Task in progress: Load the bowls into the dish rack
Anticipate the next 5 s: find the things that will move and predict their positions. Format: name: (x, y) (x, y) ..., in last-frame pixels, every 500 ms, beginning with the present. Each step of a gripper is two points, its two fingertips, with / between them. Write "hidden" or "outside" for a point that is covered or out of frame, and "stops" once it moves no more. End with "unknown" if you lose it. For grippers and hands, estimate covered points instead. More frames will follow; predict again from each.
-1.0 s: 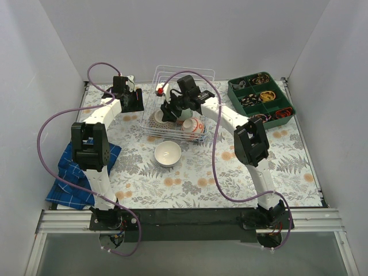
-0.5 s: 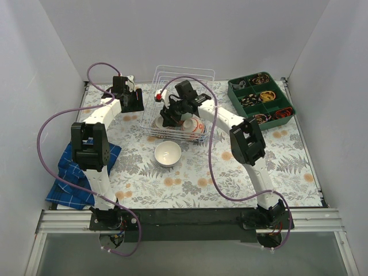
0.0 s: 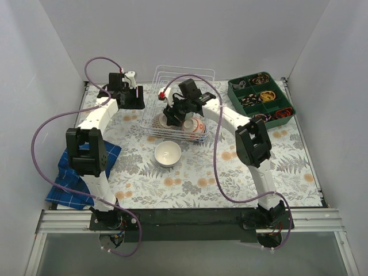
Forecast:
plain white bowl: (168, 154) (168, 154) (168, 154) (168, 154) (168, 154) (171, 154) (172, 154) (179, 140) (180, 120) (176, 115) (175, 117)
robot's left gripper: (133, 106)/(145, 106) (148, 110)/(158, 116) (164, 156)/(167, 168) (171, 155)/(175, 165) (171, 159)/(174, 165) (172, 164)/(173, 165) (172, 165)/(173, 166) (179, 158)/(180, 159) (176, 116)/(177, 117) (177, 115)/(177, 115) (174, 115)/(175, 115)
robot's right gripper: (168, 124)/(171, 115) (180, 120)/(185, 111) (197, 117)/(204, 109) (208, 126)/(215, 116) (215, 126)/(223, 116) (217, 125)/(225, 115) (219, 126)/(227, 117) (217, 118)/(225, 109) (207, 112)/(214, 106) (201, 111)/(204, 109) (191, 112)/(193, 111)

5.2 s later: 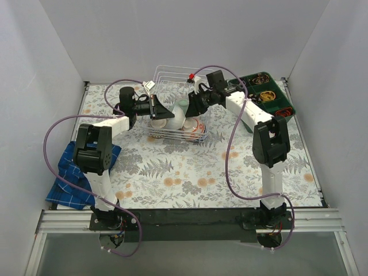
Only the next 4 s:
plain white bowl: (175, 117) (174, 117) (170, 117) (164, 120) (161, 121) stops
robot's left gripper: (174, 115)/(174, 115) (173, 114)/(173, 113) (166, 110)/(167, 109) (161, 112)/(165, 110) (149, 97)/(157, 98) (130, 95)/(142, 96) (126, 100)/(138, 101) (118, 100)/(139, 101) (116, 107)/(137, 112)
robot's right gripper: (186, 116)/(188, 114) (185, 120)/(187, 119) (178, 117)/(179, 116) (171, 120)/(172, 119) (165, 123)/(167, 121) (160, 120)/(162, 118) (154, 121)/(157, 118) (182, 103)/(196, 93) (214, 121)/(232, 112)

